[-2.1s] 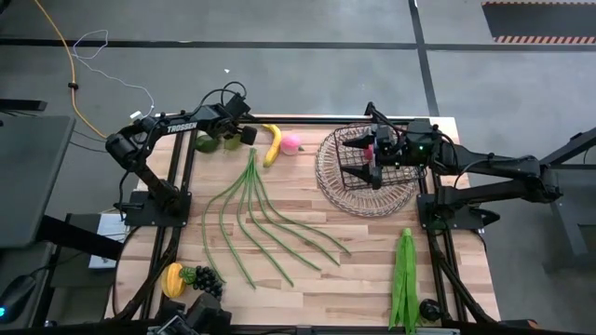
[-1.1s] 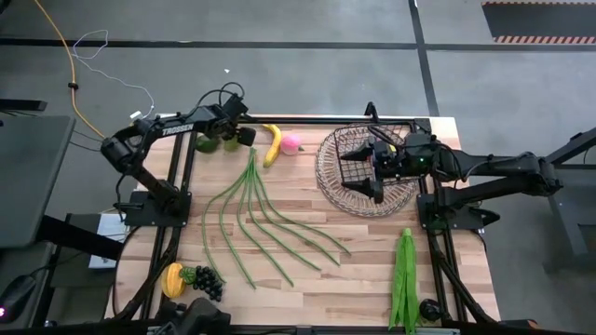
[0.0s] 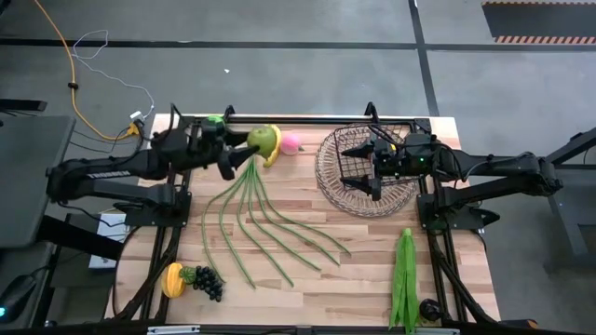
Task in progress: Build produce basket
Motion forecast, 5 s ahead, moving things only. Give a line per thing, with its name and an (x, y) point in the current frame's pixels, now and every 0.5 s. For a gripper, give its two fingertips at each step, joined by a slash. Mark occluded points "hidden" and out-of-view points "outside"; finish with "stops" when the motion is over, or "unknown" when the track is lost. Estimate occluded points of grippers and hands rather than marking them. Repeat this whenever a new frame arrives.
green pear: (262, 140) (264, 150) (267, 153) (289, 167) (308, 178) (309, 178) (309, 179) (331, 161) (344, 151) (353, 145) (362, 139)
robot's left gripper: (256, 136)/(259, 148) (259, 143)/(258, 157) (264, 147)/(264, 161) (292, 168)/(292, 183) (304, 170)/(304, 186) (304, 170)/(305, 185) (304, 169)/(303, 186) (275, 149)/(274, 168) (243, 137)/(241, 157) stops
robot's right gripper: (340, 179)/(341, 155) (340, 177)/(342, 155) (332, 181)/(333, 158) (313, 190)/(312, 167) (312, 190)/(311, 167) (312, 188)/(311, 169) (312, 189)/(311, 171) (330, 172)/(332, 153) (348, 160)/(350, 141) (347, 160)/(350, 141) (357, 144)/(370, 132)

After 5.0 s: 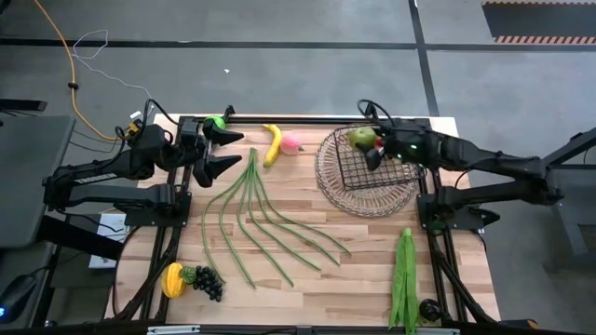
green pear: (362, 139) (367, 153) (361, 161) stops
robot's right gripper: (357, 144)/(370, 132) (353, 152)/(370, 149) (350, 155)/(368, 154) (350, 153)/(368, 153) (350, 153)/(368, 153) (349, 153)/(370, 152) (352, 151)/(373, 147) (346, 150)/(362, 135) (347, 174)/(347, 149) (347, 178)/(346, 153) (351, 195)/(350, 183)

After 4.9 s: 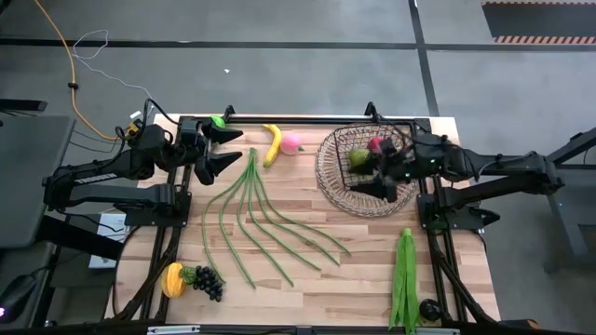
corn in green husk: (405, 281) (405, 281) (405, 281) (405, 281) (405, 281) (405, 282) (398, 259) (389, 224) (379, 189) (370, 162) (362, 138)
robot's right gripper: (351, 189)/(347, 174) (390, 231)/(412, 227) (397, 247)/(422, 242) (393, 258)/(418, 257) (392, 263)/(416, 263) (399, 266)/(415, 265) (395, 263)/(404, 263) (364, 237)/(369, 237) (362, 181)/(365, 178) (362, 149)/(366, 142) (347, 126)/(350, 116)

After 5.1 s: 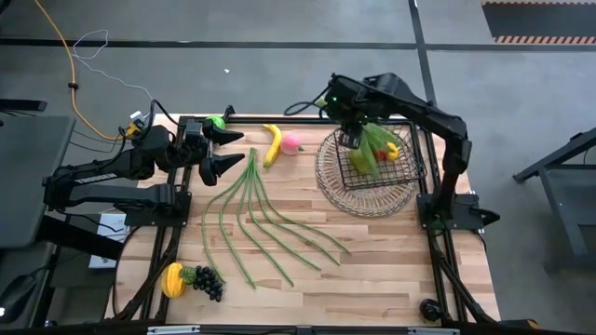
corn in green husk: (361, 135) (394, 144) (398, 154) (395, 160) (396, 159) (392, 167) (390, 169) (388, 168) (386, 166) (384, 163) (384, 161)
robot's right gripper: (347, 127)/(350, 117) (391, 142)/(391, 133) (395, 159)/(391, 151) (389, 150)/(383, 144) (390, 159)/(385, 152) (384, 172)/(380, 165) (383, 172)/(379, 164) (389, 174)/(381, 159) (389, 175)/(383, 159) (367, 166)/(375, 152) (347, 165)/(348, 148)

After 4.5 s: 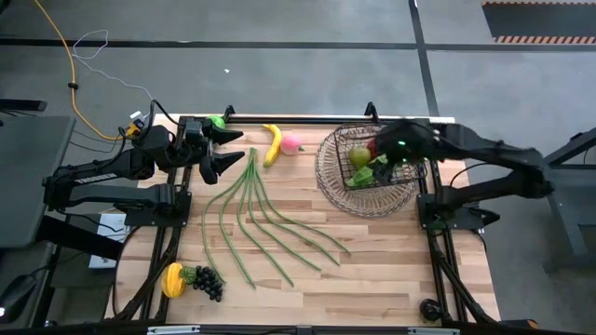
yellow banana: (274, 144) (274, 144) (274, 144) (274, 144) (274, 144) (274, 144) (274, 143) (265, 128) (262, 107) (273, 115) (314, 130)
robot's left gripper: (244, 134)/(245, 153) (245, 137)/(245, 156) (253, 138)/(262, 150) (256, 153)/(272, 160) (263, 147)/(279, 156) (264, 155)/(280, 163) (266, 156)/(275, 161) (258, 142)/(263, 144) (256, 129)/(260, 132) (268, 139)/(271, 143) (305, 152)/(307, 157)
robot's right gripper: (367, 166)/(375, 152) (347, 165)/(348, 148) (347, 165)/(349, 149) (347, 165)/(349, 149) (346, 163)/(349, 149) (346, 163)/(349, 149) (346, 163)/(350, 149) (346, 164)/(350, 149) (346, 165)/(350, 150) (346, 164)/(350, 150) (349, 153)/(351, 138)

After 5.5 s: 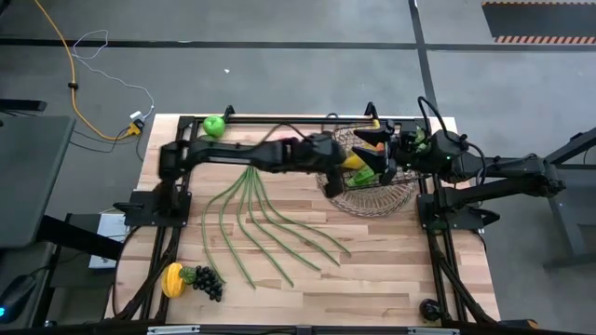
yellow banana: (365, 150) (370, 151) (368, 156) (365, 162) stops
robot's left gripper: (351, 163)/(352, 169) (358, 159)/(360, 164) (354, 155)/(357, 163) (351, 142)/(356, 158) (317, 110)/(325, 125) (281, 142)/(282, 160) (255, 149)/(257, 165) (239, 199)/(247, 213) (202, 234)/(214, 247) (173, 263)/(188, 274) (172, 279)/(187, 287)
robot's right gripper: (353, 147)/(354, 132) (353, 145)/(354, 131) (353, 145)/(354, 131) (352, 145)/(354, 131) (350, 148)/(353, 134) (348, 153)/(351, 138) (348, 153)/(351, 138) (348, 154)/(351, 140) (346, 164)/(351, 149) (347, 163)/(351, 147) (347, 160)/(353, 144)

